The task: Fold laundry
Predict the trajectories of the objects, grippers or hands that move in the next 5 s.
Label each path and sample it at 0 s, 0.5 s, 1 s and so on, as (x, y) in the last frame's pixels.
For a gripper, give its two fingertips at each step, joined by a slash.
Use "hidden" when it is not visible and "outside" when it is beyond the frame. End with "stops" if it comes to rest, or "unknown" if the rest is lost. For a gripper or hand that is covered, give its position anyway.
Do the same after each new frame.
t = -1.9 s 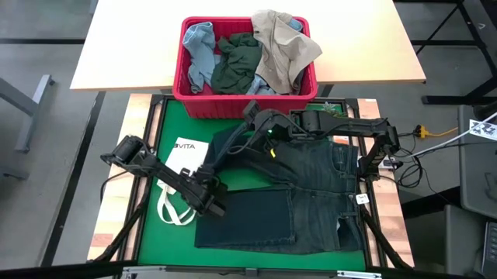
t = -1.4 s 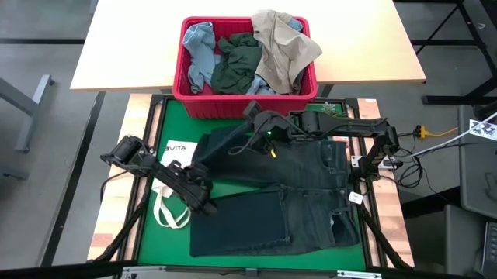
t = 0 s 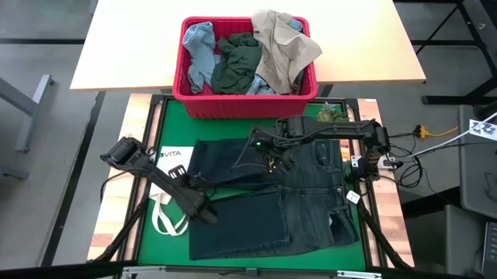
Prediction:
left gripper: (213, 219)/(216, 212) (214, 226)/(218, 220) (224, 207)/(228, 201) (221, 188)/(223, 182) (206, 180)/(207, 174) (200, 177)/(201, 171) (201, 178)/(202, 172) (202, 177)/(204, 171) (204, 170)/(205, 165) (206, 165)/(208, 160) (208, 164)/(209, 159)
right gripper: (273, 172)/(273, 167) (279, 169)/(278, 160) (286, 165)/(286, 156) (285, 169)/(284, 161) (280, 170)/(279, 164) (277, 170)/(276, 166) (274, 165)/(274, 162) (273, 156)/(273, 152) (277, 159)/(277, 154) (278, 159)/(278, 154) (274, 164)/(274, 159)

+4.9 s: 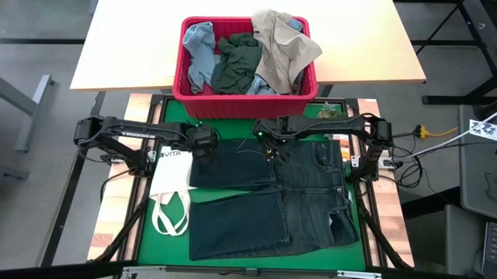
left gripper: (209, 164)/(210, 158) (206, 166)/(207, 161) (203, 163)/(204, 158) (201, 160)/(202, 156) (199, 161)/(199, 157) (194, 162)/(195, 157) (190, 159)/(191, 155) (191, 158)/(192, 152) (191, 169)/(192, 159) (192, 173)/(194, 160) (192, 169)/(193, 155)
right gripper: (274, 164)/(274, 158) (273, 168)/(273, 163) (273, 166)/(273, 161) (273, 164)/(273, 160) (266, 163)/(266, 159) (262, 163)/(262, 158) (265, 162)/(265, 157) (268, 157)/(268, 153) (289, 155)/(289, 149) (308, 159)/(308, 154) (313, 161)/(313, 157)

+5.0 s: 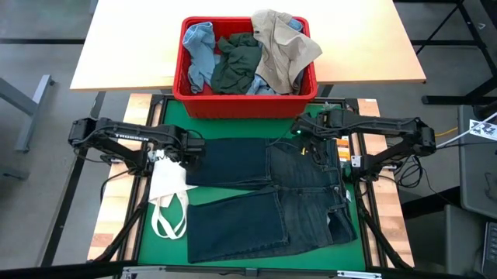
left gripper: (192, 169)/(193, 155) (191, 166)/(192, 154) (192, 165)/(192, 153) (197, 168)/(198, 159) (199, 169)/(199, 164) (198, 168)/(198, 166) (192, 163)/(193, 161) (197, 149)/(198, 147) (223, 145)/(224, 143) (249, 140)/(249, 138) (277, 146)/(277, 143)
right gripper: (313, 161)/(313, 157) (314, 162)/(314, 157) (314, 162)/(314, 157) (316, 162)/(316, 157) (317, 162)/(317, 157) (319, 163)/(319, 159) (325, 168)/(325, 163) (324, 167)/(324, 163) stops

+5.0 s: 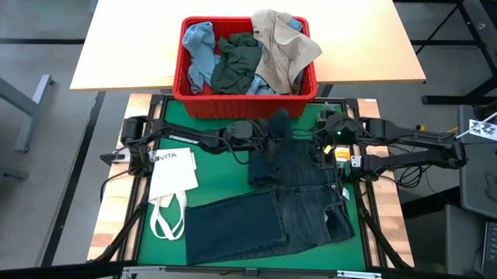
left gripper: (277, 146)/(277, 143) (296, 150)/(296, 148) (304, 159)/(304, 156) (308, 166)/(308, 159) (303, 170)/(303, 157) (294, 172)/(294, 160) (284, 174)/(285, 163) (280, 178)/(281, 170) stops
right gripper: (324, 164)/(324, 159) (329, 154)/(329, 150) (333, 153)/(333, 148) (334, 153)/(334, 148) (334, 155)/(334, 150) (332, 161)/(332, 157) (330, 168)/(329, 163) (331, 185)/(329, 181) (329, 203)/(327, 199) (325, 206)/(323, 202) (325, 205)/(322, 201)

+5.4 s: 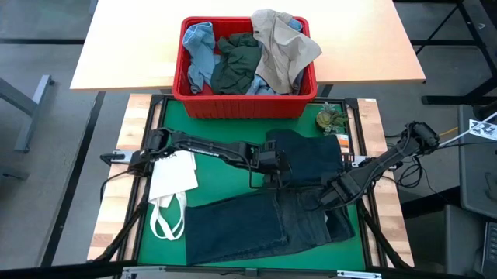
left gripper: (281, 182)/(283, 176) (276, 193)/(277, 188) (272, 190)/(273, 184) (273, 179)/(274, 174) (274, 168)/(275, 163) (273, 163)/(273, 158) (271, 163)/(271, 158) (271, 168)/(272, 162) (268, 181)/(269, 176) (263, 190)/(265, 184) (264, 183)/(265, 178)
right gripper: (325, 205)/(322, 201) (325, 205)/(322, 201) (325, 205)/(322, 201) (320, 197)/(318, 193) (315, 189)/(313, 185) (311, 183)/(310, 178) (309, 179)/(308, 174) stops

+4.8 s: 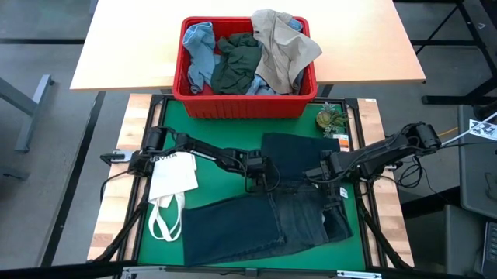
left gripper: (262, 190)/(263, 184) (267, 174)/(268, 168) (254, 174)/(256, 168) (235, 207)/(239, 202) (203, 234)/(210, 227) (180, 253)/(191, 243) (179, 256)/(190, 246) (182, 255)/(193, 245) (185, 256)/(192, 248) (187, 257)/(190, 253) (185, 253)/(187, 250)
right gripper: (308, 180)/(306, 175) (309, 175)/(307, 171) (309, 173)/(308, 168) (305, 178)/(303, 174) (307, 194)/(305, 190) (309, 200)/(307, 196) stops

